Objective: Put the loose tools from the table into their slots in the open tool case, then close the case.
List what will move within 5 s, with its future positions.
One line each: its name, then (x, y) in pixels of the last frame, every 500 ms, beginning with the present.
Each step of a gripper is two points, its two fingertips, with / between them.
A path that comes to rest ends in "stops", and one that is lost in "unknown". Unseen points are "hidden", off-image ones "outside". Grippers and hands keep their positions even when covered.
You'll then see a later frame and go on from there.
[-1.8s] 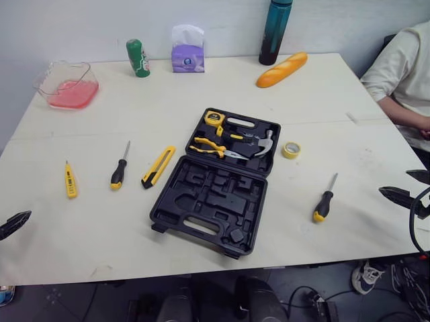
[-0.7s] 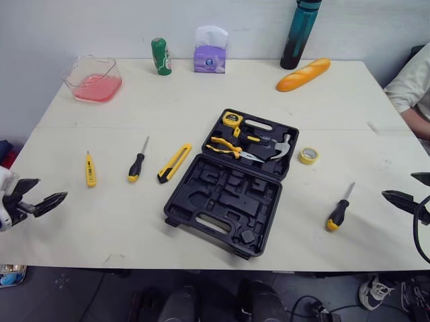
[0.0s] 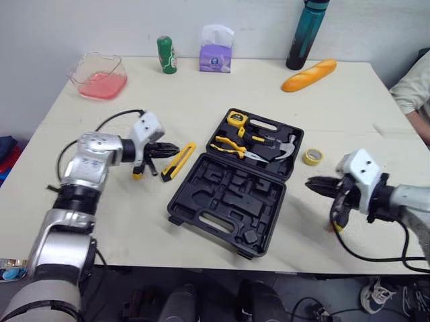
black tool case: (236, 182) (235, 182) (236, 184) (239, 187) (242, 189) (244, 190) stops
black and yellow screwdriver: (142, 159) hidden hidden hidden (137, 160) (140, 160) (140, 160) (139, 160) (141, 159) (140, 158) (201, 148)
left gripper: (179, 148)/(179, 151) (203, 148)/(204, 152) (200, 158)/(200, 161) (197, 166)/(196, 170) (175, 179)/(174, 182) (98, 200)/(101, 202) (107, 191)/(119, 194) (117, 182)/(137, 185) (124, 173)/(149, 175) (131, 166)/(144, 169) (193, 149)/(190, 158)
right gripper: (308, 178)/(305, 184) (289, 184)/(288, 188) (284, 178)/(284, 181) (283, 174)/(282, 177) (302, 176)/(300, 180) (373, 196)/(369, 203) (343, 179)/(337, 196) (312, 162)/(305, 190) (256, 149)/(252, 186) (232, 141)/(229, 179) (286, 162)/(273, 195)

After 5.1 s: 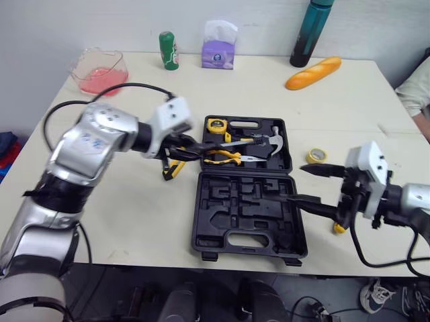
black and yellow screwdriver: (216, 146) (235, 180) (237, 180) (237, 182) (238, 182) (238, 183) (239, 185) (234, 185) (233, 184) stops
yellow voltage tester pen: hidden (97, 162) (99, 162) (99, 162) (100, 162) (101, 162) (105, 164) (97, 168) (97, 169) (95, 169) (92, 170)
left gripper: (208, 146)/(202, 155) (222, 176)/(221, 184) (227, 176)/(225, 184) (227, 163)/(225, 182) (236, 175)/(235, 183) (240, 180)/(240, 184) (241, 183)/(240, 187) (211, 166)/(216, 182) (77, 194)/(97, 203) (21, 204)/(42, 215) (128, 186)/(135, 210)
right gripper: (300, 168)/(285, 199) (316, 182)/(298, 211) (317, 182)/(298, 212) (317, 185)/(298, 214) (314, 183)/(295, 212) (313, 183)/(294, 211) (314, 190)/(295, 218) (345, 195)/(322, 217) (417, 205)/(392, 221) (423, 205)/(406, 220) (387, 207)/(367, 217)

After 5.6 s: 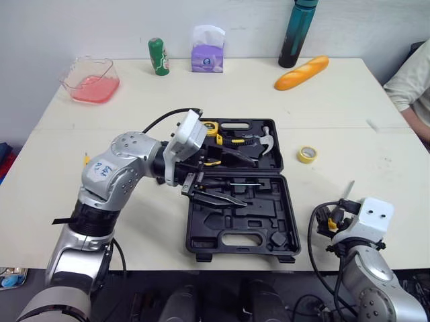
black and yellow screwdriver: (339, 207) (337, 178) (259, 192) (259, 195) (259, 194) (259, 194) (257, 194) (261, 195) stops
yellow utility knife: hidden (168, 166) (172, 163) (175, 162) (176, 161) stops
left gripper: (256, 165)/(247, 205) (249, 162)/(244, 200) (189, 180)/(189, 213) (189, 176)/(192, 211) (192, 173)/(198, 207) (205, 171)/(209, 206) (209, 167)/(212, 202) (169, 170)/(182, 196) (38, 198)/(66, 204) (39, 187)/(70, 190) (71, 172)/(99, 172)
right gripper: (345, 210)/(320, 213) (345, 192)/(332, 193) (274, 191)/(273, 205) (263, 188)/(261, 199) (267, 172)/(262, 205) (249, 180)/(250, 193) (249, 190)/(248, 194) (292, 178)/(288, 185) (398, 176)/(374, 189) (389, 156)/(364, 174) (260, 142)/(255, 180)

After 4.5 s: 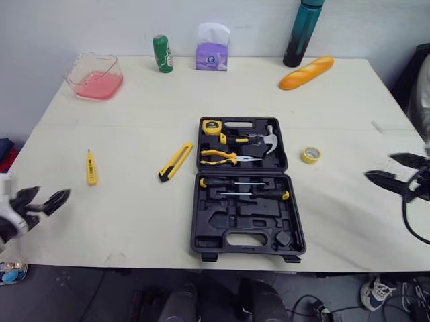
yellow voltage tester pen: (91, 168) (93, 166) (91, 166) (103, 158) (170, 167) (223, 196) (230, 202) (229, 200) (227, 193) (228, 198) (227, 200)
left gripper: (39, 187)/(70, 190) (71, 172)/(99, 172) (87, 170)/(113, 169) (98, 162)/(113, 164) (157, 170)/(162, 178) (210, 192)/(210, 201) (220, 197)/(219, 205) (221, 196)/(220, 205) (218, 188)/(218, 197) (218, 193)/(218, 203) (224, 190)/(222, 206)
right gripper: (389, 156)/(364, 174) (260, 142)/(255, 180) (219, 150)/(215, 191) (230, 145)/(226, 184) (261, 158)/(254, 194) (283, 182)/(270, 216) (293, 188)/(275, 220) stops

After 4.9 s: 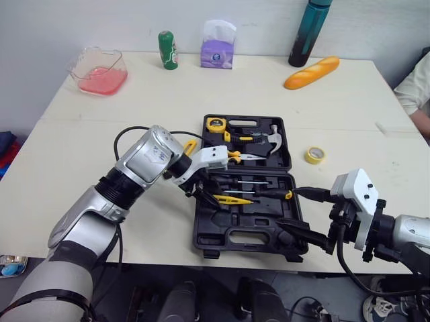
yellow utility knife: (179, 160) (180, 159) (182, 159) (185, 160) (179, 160) (180, 160) (179, 160) (181, 160) (205, 176) (234, 197) (252, 211)
left gripper: (223, 191)/(220, 209) (230, 188)/(227, 197) (234, 193)/(232, 198) (236, 196)/(234, 199) (175, 162)/(185, 180) (62, 172)/(87, 184) (114, 160)/(136, 172) (160, 162)/(179, 173) (192, 176)/(203, 189) (222, 191)/(226, 207) (242, 202)/(240, 218)
right gripper: (293, 190)/(275, 221) (293, 191)/(275, 222) (291, 191)/(274, 222) (291, 193)/(275, 223) (358, 187)/(334, 207) (419, 189)/(409, 206) (352, 164)/(335, 189) (273, 163)/(259, 196) (280, 179)/(265, 211) (307, 197)/(290, 227) (321, 207)/(303, 236)

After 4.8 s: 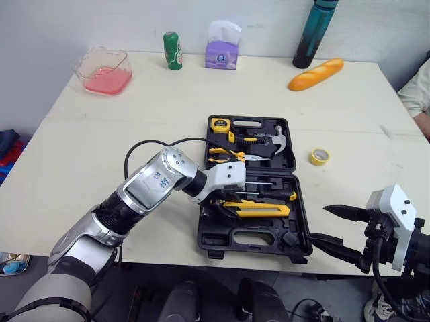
yellow utility knife: (252, 209) (253, 213) (254, 217) (255, 221) (251, 223) (253, 223) (250, 222) stops
yellow tape roll: (319, 157) (320, 157) (321, 158) (322, 158) (316, 160) (319, 161) (316, 158) (313, 156) (311, 153) (305, 168) (298, 193)
left gripper: (241, 200)/(239, 218) (244, 205)/(242, 218) (247, 210)/(245, 219) (250, 215)/(247, 219) (249, 217)/(247, 222) (205, 147)/(204, 154) (102, 156)/(116, 172) (156, 147)/(164, 171) (210, 138)/(212, 170) (231, 149)/(230, 185) (232, 173)/(228, 212)
right gripper: (323, 207)/(305, 236) (317, 208)/(299, 237) (311, 208)/(294, 238) (305, 208)/(288, 239) (307, 215)/(292, 245) (391, 192)/(363, 214) outside outside (310, 149)/(308, 174) (307, 166)/(305, 188) (301, 194)/(299, 210)

